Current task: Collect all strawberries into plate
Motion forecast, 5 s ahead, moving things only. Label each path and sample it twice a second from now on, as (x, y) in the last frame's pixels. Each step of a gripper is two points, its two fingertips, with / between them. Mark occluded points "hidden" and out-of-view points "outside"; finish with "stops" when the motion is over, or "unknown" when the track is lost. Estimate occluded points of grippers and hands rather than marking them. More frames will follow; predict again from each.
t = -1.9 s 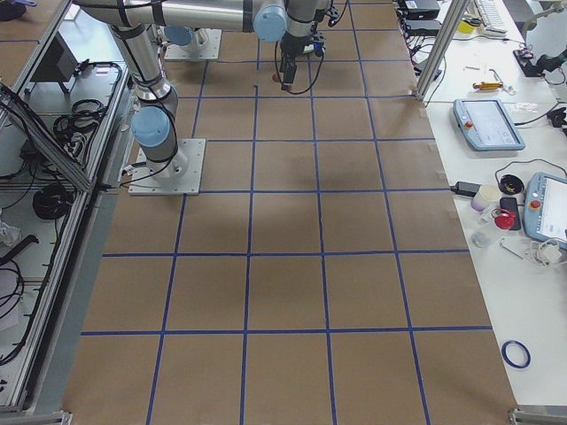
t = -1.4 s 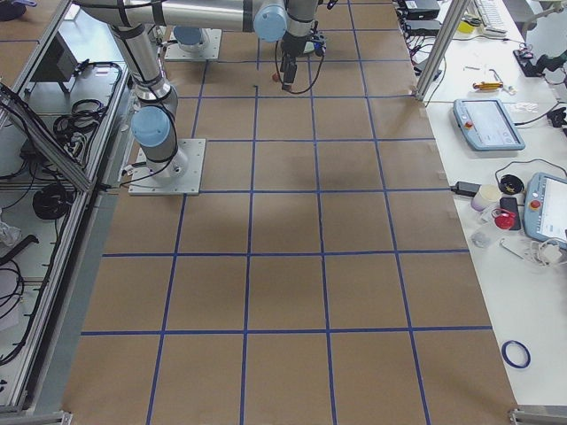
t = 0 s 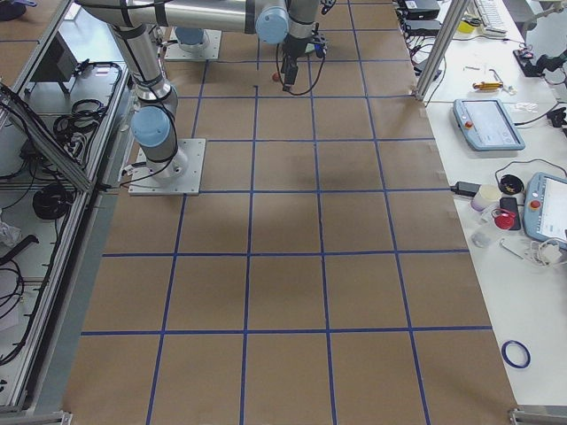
robot's left gripper: (302, 23)/(298, 31) (305, 25)/(299, 36) (300, 43)/(294, 54) (290, 59)/(284, 69) (281, 67)/(275, 77) (279, 71)/(274, 80) (277, 73)/(273, 81) (276, 75)/(274, 78) (289, 60)/(287, 64) (300, 36)/(298, 40) (299, 28)/(297, 31)

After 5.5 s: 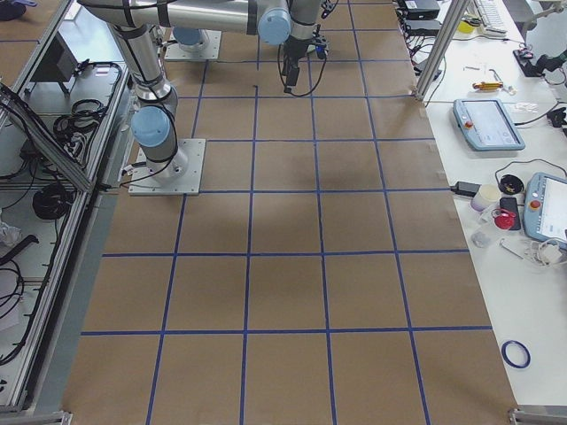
robot's left gripper: (301, 28)/(297, 33) (305, 25)/(299, 35) (301, 44)/(295, 54) (296, 62)/(289, 69) (298, 75)/(290, 81) (295, 83)/(287, 89) (291, 86)/(287, 89) (295, 78)/(293, 80) (307, 47)/(305, 49) (307, 32)/(305, 34) (309, 26)/(304, 33)

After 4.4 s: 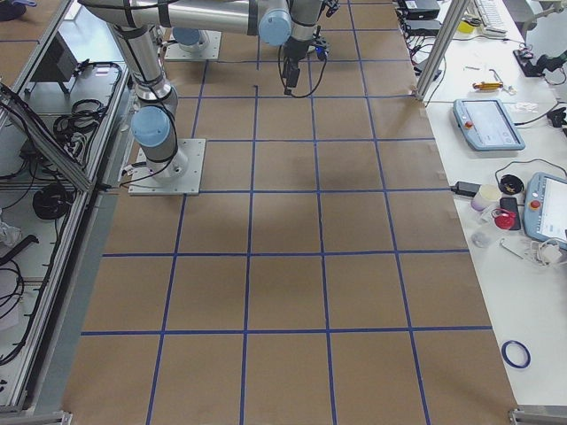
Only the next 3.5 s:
robot's left gripper: (308, 32)/(305, 35) (309, 27)/(304, 33) (311, 16)/(307, 27) (308, 4)/(308, 17) outside outside/(292, 0) outside/(291, 6) outside/(291, 5)
robot's right gripper: (285, 79)/(287, 94) (285, 78)/(287, 94) (285, 78)/(288, 93) (286, 76)/(289, 91) (289, 72)/(291, 87) (289, 70)/(292, 85) (299, 62)/(303, 77) (294, 48)/(299, 64)

